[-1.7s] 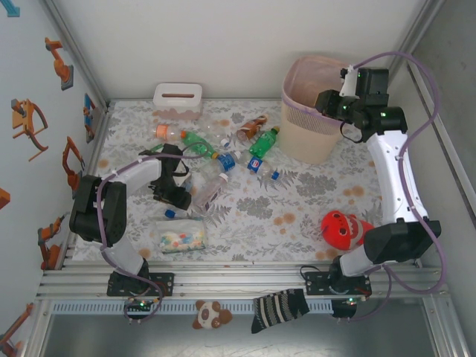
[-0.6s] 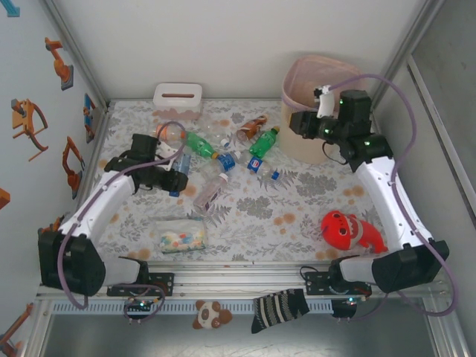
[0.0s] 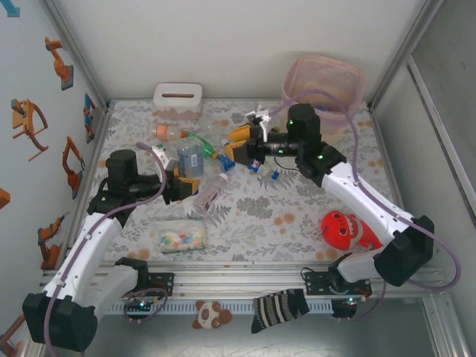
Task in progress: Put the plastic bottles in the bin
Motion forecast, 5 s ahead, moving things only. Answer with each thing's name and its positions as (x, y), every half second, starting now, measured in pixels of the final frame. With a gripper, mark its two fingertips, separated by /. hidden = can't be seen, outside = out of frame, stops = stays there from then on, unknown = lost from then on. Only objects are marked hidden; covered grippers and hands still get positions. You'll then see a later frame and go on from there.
clear water bottle with blue cap: (190, 161) (190, 163) (189, 165) (189, 166) (214, 135) (280, 89) (322, 65) (313, 78) (305, 88) (306, 94) (306, 99)
robot's left gripper: (193, 173)/(198, 182) (195, 177)/(198, 189) (195, 178)/(198, 190) (193, 174)/(198, 192) (191, 172)/(197, 191) (189, 169)/(197, 188) (185, 168)/(196, 185) (182, 166)/(195, 183) (182, 166)/(194, 182) (181, 164)/(194, 179) (176, 164)/(192, 176)
robot's right gripper: (225, 150)/(228, 139) (199, 176)/(197, 159) (191, 184)/(188, 172) (191, 184)/(187, 174) (209, 158)/(209, 147) (276, 87)/(285, 83) (322, 65)/(331, 69) (302, 84)/(309, 90) (293, 107)/(299, 113) (293, 108)/(305, 118) (300, 90)/(313, 100)

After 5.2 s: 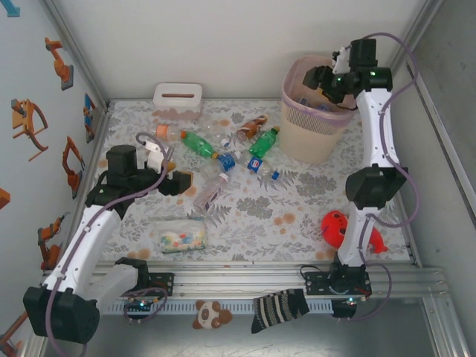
grape juice bottle with purple label: (210, 193) (210, 193) (210, 193) (210, 192) (210, 191) (214, 179) (227, 154) (236, 142) (236, 138) (236, 134) (235, 132)
robot's left gripper: (176, 165)/(192, 175) (177, 170)/(195, 178) (188, 186)/(208, 197) (193, 194)/(211, 204) (200, 196)/(210, 202) (204, 189)/(211, 194) (214, 164)/(221, 170) (231, 153)/(234, 161) (231, 147)/(231, 158) stops
robot's right gripper: (304, 83)/(317, 93) (311, 82)/(324, 91) (315, 96)/(329, 104) (315, 103)/(329, 111) (316, 104)/(331, 112) (319, 104)/(333, 112) (305, 102)/(318, 104) (272, 130)/(278, 115) (246, 151)/(246, 133) (241, 152)/(240, 137) (241, 147)/(240, 136)

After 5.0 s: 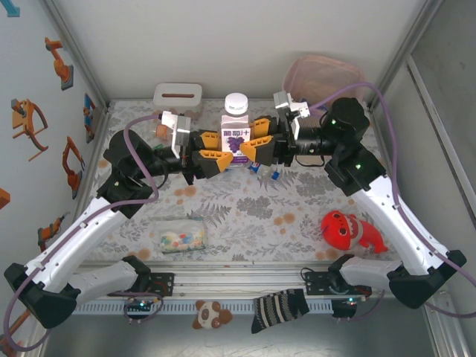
grape juice bottle with purple label: (235, 132) (235, 126) (257, 99) (304, 68) (317, 82) (321, 95) (316, 105) stops
robot's left gripper: (231, 145)/(231, 156) (228, 143)/(229, 158) (214, 139)/(222, 154) (194, 140)/(208, 153) (179, 148)/(195, 160) (178, 159)/(194, 170) stops
robot's right gripper: (241, 147)/(240, 136) (240, 144)/(240, 134) (257, 111)/(262, 103) (304, 72)/(312, 73) (328, 77)/(334, 81) (316, 107)/(323, 112) (311, 114)/(317, 119) (309, 109)/(322, 117) (321, 88)/(335, 95) (305, 98)/(316, 99) (279, 140)/(287, 134)

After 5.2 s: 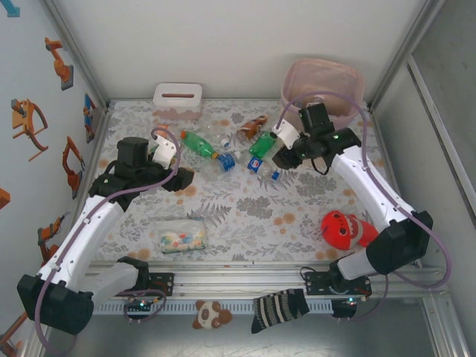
Pepsi bottle: (258, 166) (258, 166) (258, 165) (258, 165) (257, 162) (257, 147) (267, 115) (287, 97) (315, 89) (331, 90) (329, 102)
robot's right gripper: (274, 159)/(281, 151) (260, 172)/(269, 160) (252, 171)/(261, 159) (251, 174)/(259, 164) (252, 172)/(259, 165) (248, 158)/(256, 151) (251, 120)/(260, 115) (280, 81)/(290, 81) (319, 66)/(329, 71) (327, 92)/(337, 96) (324, 110)/(333, 113)

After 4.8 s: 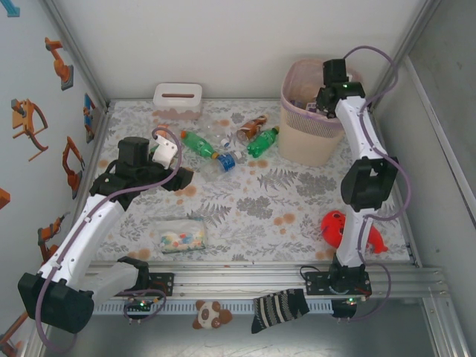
Pepsi bottle: (331, 100) (326, 106) (327, 107) (327, 108) (326, 109) (326, 109) (326, 109) (326, 109) (326, 109) hidden hidden
blue-labelled bottle with white cap: (221, 164) (221, 164) (221, 164) (221, 164) (221, 164) (221, 164) (221, 164) (220, 164) (222, 159) (227, 147) (234, 134)
robot's left gripper: (174, 160)/(191, 171) (174, 160)/(190, 171) (173, 160)/(190, 171) (173, 159)/(190, 170) (177, 163)/(193, 173) (201, 165)/(216, 173) (206, 160)/(219, 170) (208, 166)/(220, 175) (210, 170)/(221, 177) (213, 168)/(223, 175) (228, 147)/(236, 154)
robot's right gripper: (325, 104)/(335, 108) (323, 112)/(333, 115) (322, 108)/(339, 114) (329, 90)/(345, 96) (333, 96)/(350, 103) (339, 105)/(356, 112) (340, 108)/(357, 116) (341, 109)/(356, 115) (341, 110)/(356, 116) (334, 110)/(349, 116) (304, 105)/(316, 107)

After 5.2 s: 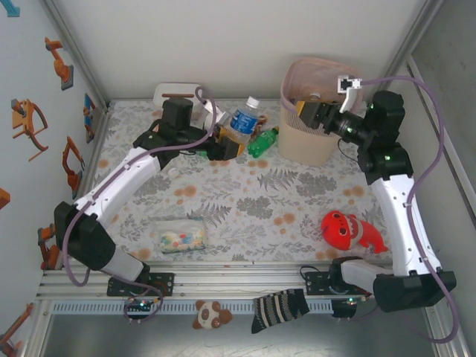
blue-labelled bottle with white cap: (240, 127) (252, 120) (255, 121) (256, 122) (259, 116) (275, 92) (307, 76) (316, 84) (314, 92) stops
robot's left gripper: (238, 139)/(244, 148) (256, 131)/(257, 144) (261, 137)/(261, 152) (259, 137)/(258, 153) (258, 131)/(259, 154) (236, 128)/(245, 151) (220, 135)/(234, 153) (213, 141)/(228, 159) (213, 147)/(227, 163) stops
robot's right gripper: (297, 105)/(307, 104) (276, 113)/(284, 99) (251, 128)/(253, 104) (248, 133)/(249, 111) (248, 128)/(250, 111) (262, 89)/(272, 80) (302, 64)/(313, 74) (322, 74)/(325, 90) (317, 86)/(316, 101) (318, 85)/(314, 105) (324, 77)/(319, 99)

